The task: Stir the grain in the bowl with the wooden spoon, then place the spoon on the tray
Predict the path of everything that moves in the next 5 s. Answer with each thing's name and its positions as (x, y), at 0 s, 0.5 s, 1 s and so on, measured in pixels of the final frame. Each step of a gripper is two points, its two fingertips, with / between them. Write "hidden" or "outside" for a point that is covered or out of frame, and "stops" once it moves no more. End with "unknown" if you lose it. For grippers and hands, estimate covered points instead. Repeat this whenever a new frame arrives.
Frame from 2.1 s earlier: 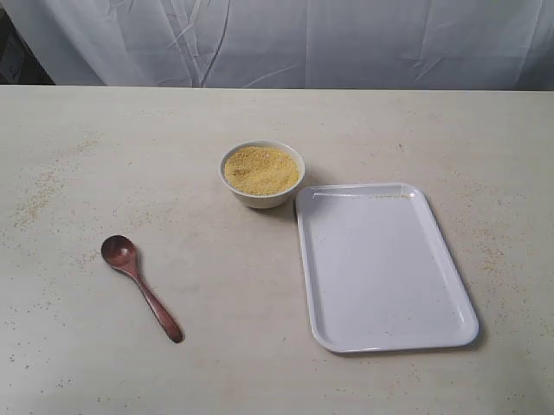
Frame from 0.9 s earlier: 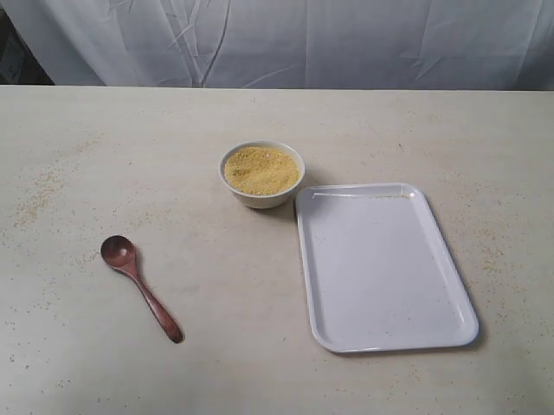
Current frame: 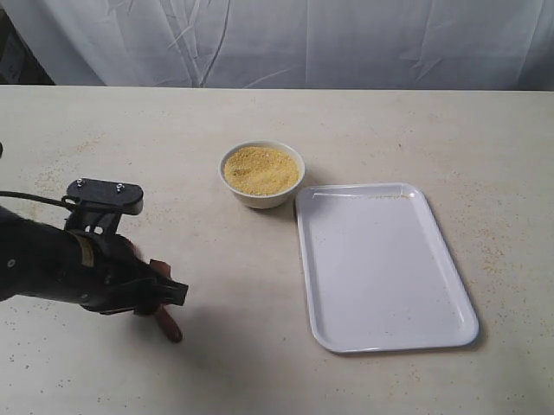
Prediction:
dark wooden spoon: (140, 284) (151, 282) (159, 241) (196, 115) (218, 152) (228, 156) (228, 158) (220, 150) (223, 146) (234, 148) (233, 153)
robot's left gripper: (127, 286)/(174, 296) (140, 285)/(182, 299) (103, 291)/(114, 299) (171, 123)/(177, 135) (187, 148)/(187, 159) (201, 148)/(199, 159) (198, 152)/(195, 164) (190, 144)/(187, 155) (204, 126)/(201, 137) (204, 135)/(201, 146) (217, 152)/(212, 162)

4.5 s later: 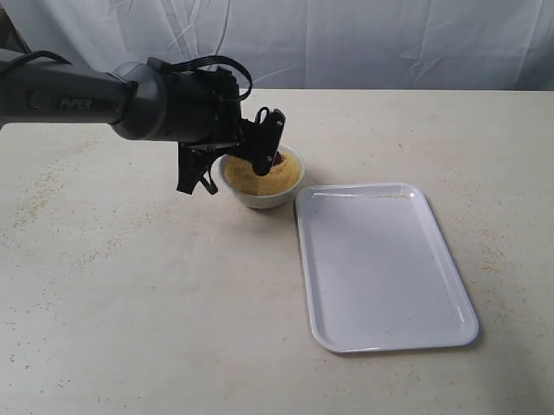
dark wooden spoon: (234, 148) (233, 153) (232, 159) (222, 136) (239, 125) (305, 114) (375, 136) (373, 182) (371, 228) (370, 238) (370, 238)
robot's left gripper: (204, 135)/(201, 146) (217, 152)/(212, 162) (204, 151)/(199, 161) (195, 108)/(190, 119) (210, 108)/(206, 120) (279, 126)/(282, 138) (355, 153)/(363, 162) (371, 232)/(379, 241) (340, 242)/(365, 272) (345, 135)/(357, 147) (195, 159)/(196, 160)

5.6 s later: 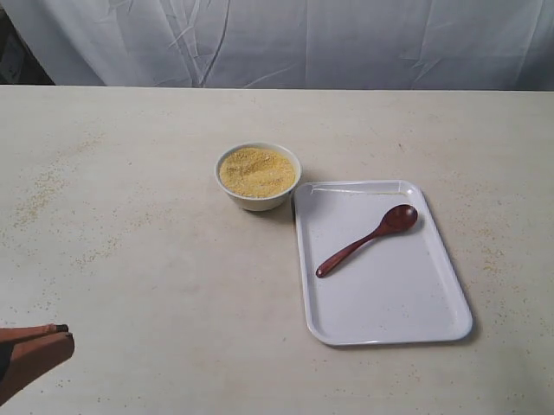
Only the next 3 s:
robot's left gripper: (69, 348)/(69, 349) outside outside outside stops

